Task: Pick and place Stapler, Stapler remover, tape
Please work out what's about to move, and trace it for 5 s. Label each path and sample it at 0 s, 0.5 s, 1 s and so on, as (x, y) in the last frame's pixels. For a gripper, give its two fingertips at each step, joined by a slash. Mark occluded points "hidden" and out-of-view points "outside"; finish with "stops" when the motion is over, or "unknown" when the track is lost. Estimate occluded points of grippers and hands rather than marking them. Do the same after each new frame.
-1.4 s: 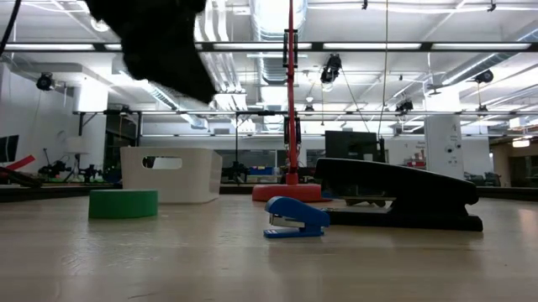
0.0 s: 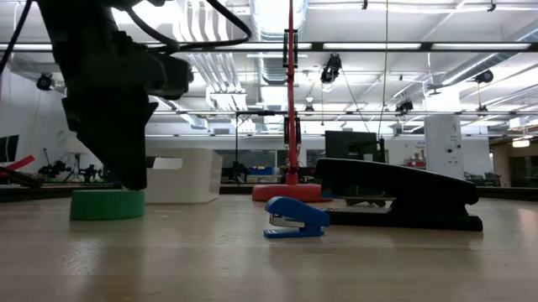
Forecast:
green tape roll: (107, 205) (100, 205) (93, 206) (133, 173) (203, 117) (259, 72) hidden hidden hidden hidden hidden
robot's left gripper: (131, 186)/(138, 186) (130, 168)/(132, 164) (90, 188)/(88, 189) (114, 197)/(109, 200) (138, 191)/(136, 192) outside outside outside outside outside outside

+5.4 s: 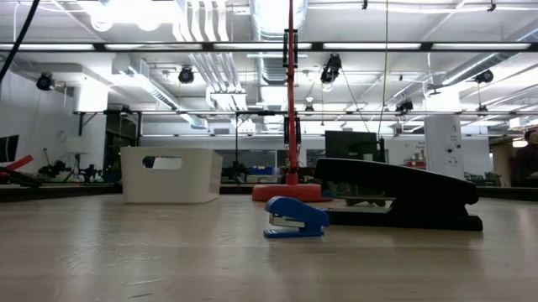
robot's right gripper: outside outside outside outside outside outside outside outside outside outside outside/(426, 1)

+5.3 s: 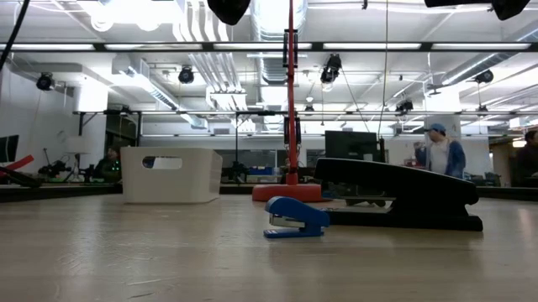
small blue stapler: (297, 217) (297, 217) (297, 217) (297, 217) (297, 217) (297, 217) (297, 217) (297, 217) (297, 217) (297, 217) (285, 208)
robot's left gripper: outside outside outside outside outside (288, 62)/(288, 37) (284, 139)/(284, 124) (282, 167)/(286, 162) (287, 174)/(296, 167) (302, 214)/(317, 220) (299, 217)/(307, 223)
robot's right gripper: outside/(426, 3) (419, 6)/(419, 11) (416, 16)/(416, 20) (415, 21)/(416, 26) (415, 21)/(415, 25) (415, 22)/(415, 25) (414, 23)/(415, 27) stops

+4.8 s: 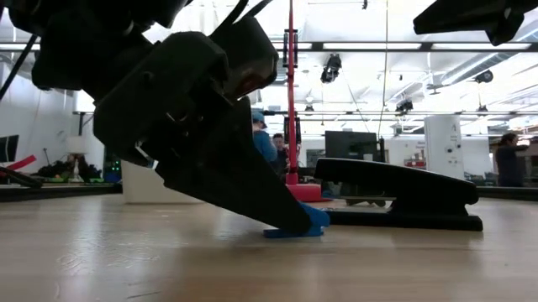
small blue stapler: (297, 217) (267, 194) (238, 170) (207, 131) (193, 138) hidden hidden hidden hidden hidden hidden
robot's left gripper: (299, 215)/(311, 222) (300, 218)/(303, 221) (245, 169)/(246, 172) (207, 109)/(212, 112) (190, 137)/(197, 139) (182, 165)/(190, 168) (205, 135)/(216, 139) (278, 65)/(275, 49) (314, 78)/(315, 59) (355, 133)/(363, 125) (353, 177)/(361, 178)
robot's right gripper: (414, 27)/(414, 31) (414, 27)/(414, 31) (414, 28)/(414, 31) (413, 30)/(413, 33) (413, 30)/(413, 33) (413, 31)/(414, 34) (413, 32)/(414, 35) (413, 32)/(414, 36) (413, 35)/(414, 38) stops

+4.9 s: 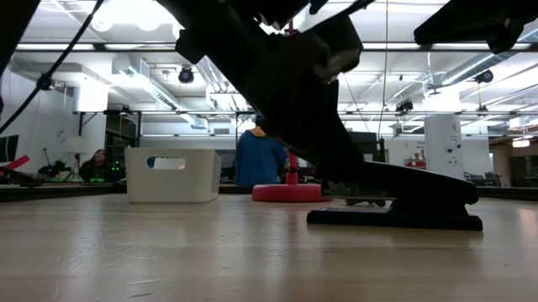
large black stapler: (396, 195) (396, 195) (373, 191) (294, 165) (230, 133) (181, 136) (165, 162) (166, 170) (166, 170) hidden hidden
robot's left gripper: (355, 174)/(363, 174) (352, 179)/(357, 180) (340, 174)/(342, 175) (275, 148)/(277, 152) (216, 109)/(223, 115) (169, 129)/(180, 130) (164, 158)/(175, 158) (163, 162)/(174, 161) (163, 161)/(175, 161) (170, 147)/(184, 147) (209, 109)/(221, 105)

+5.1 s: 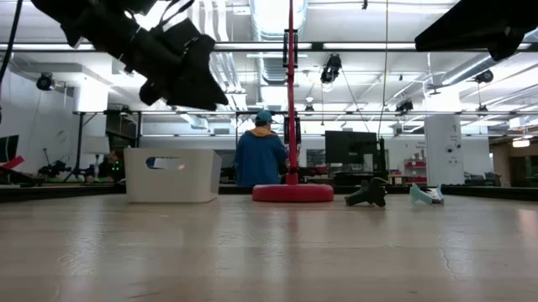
green tape roll: hidden hidden hidden hidden hidden hidden hidden hidden hidden (398, 88) (301, 9)
robot's left gripper: (213, 104)/(225, 99) (229, 91)/(239, 82) (233, 83)/(242, 72) (233, 84)/(242, 72) (233, 83)/(242, 72) (233, 84)/(242, 72) (232, 85)/(241, 74) (232, 86)/(241, 74) (237, 79)/(244, 67) (243, 28)/(241, 15) (258, 15)/outside
robot's right gripper: (415, 45)/(416, 48) (419, 50)/(420, 54) (510, 29)/(504, 41) outside outside outside outside outside outside (375, 84)/(370, 88) (294, 26)/(294, 30)

